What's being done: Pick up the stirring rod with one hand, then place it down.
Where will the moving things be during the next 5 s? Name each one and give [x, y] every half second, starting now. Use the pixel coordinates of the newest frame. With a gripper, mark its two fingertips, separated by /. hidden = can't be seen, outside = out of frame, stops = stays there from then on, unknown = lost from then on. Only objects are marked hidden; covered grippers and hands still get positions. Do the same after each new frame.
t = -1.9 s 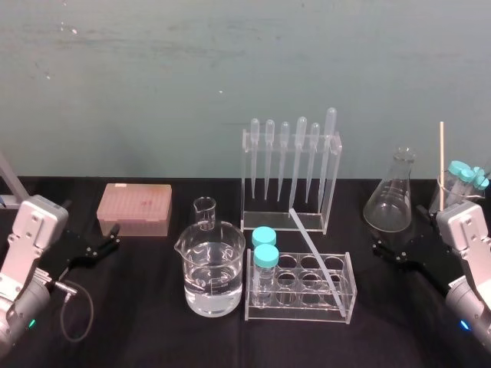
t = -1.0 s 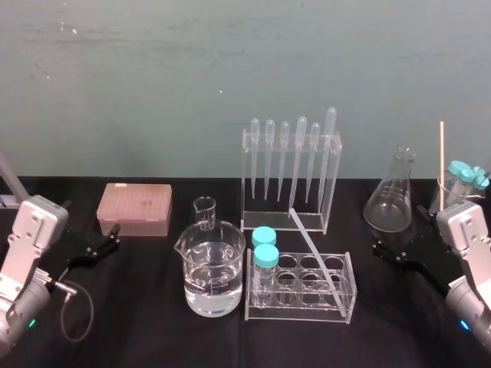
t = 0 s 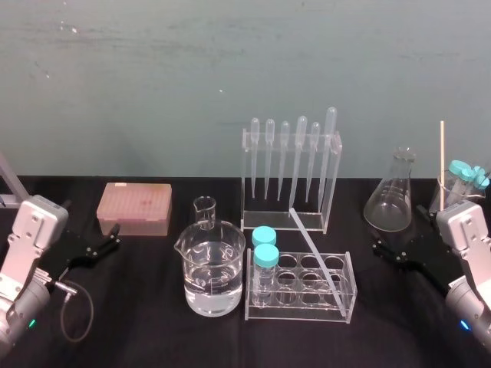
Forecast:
translucent white stirring rod: [318, 262] [318, 262] [318, 262] [318, 262] [318, 262] [318, 262] [319, 262] [319, 262] [320, 261] [329, 234] [344, 194]
robot's right gripper: [373, 230]/[415, 208] [379, 222]/[422, 202] [343, 184]/[388, 155] [288, 225]/[320, 189] [282, 237]/[307, 214] [279, 244]/[304, 222] [280, 242]/[303, 222] [287, 237]/[297, 227] [293, 234]/[296, 232] [301, 216]/[304, 214] [322, 155]/[325, 152]

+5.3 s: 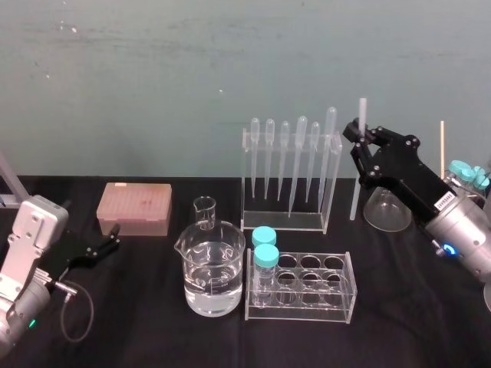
translucent white stirring rod: [360, 159] [364, 174] [367, 185] [367, 185] [367, 185] [367, 185] [367, 185] [367, 185] [367, 186] [359, 196] [344, 215]
robot's right gripper: [347, 124]/[351, 122] [357, 150]/[360, 148] [357, 152]/[360, 149] [356, 151]/[360, 149] [356, 151]/[360, 148] [356, 151]/[360, 148] [356, 151]/[360, 148] [356, 151]/[360, 148] [356, 151]/[360, 148] [347, 160]/[351, 157] [327, 185]/[330, 182]

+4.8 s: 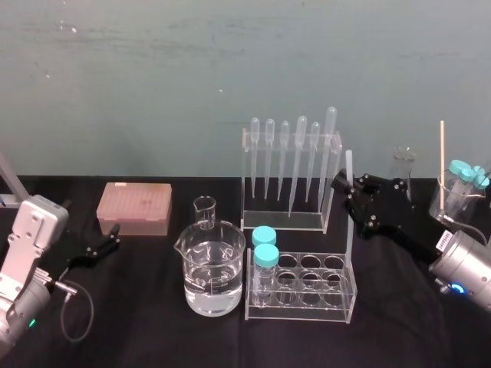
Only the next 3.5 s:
translucent white stirring rod: [350, 209] [336, 225] [325, 240] [323, 249] [323, 252] [322, 259] stops
robot's right gripper: [335, 176]/[338, 173] [318, 194]/[321, 191] [305, 209]/[308, 206] [301, 219]/[303, 216] [300, 219]/[303, 215] [292, 225]/[305, 207] [298, 205]/[324, 173] [360, 165]/[400, 144]

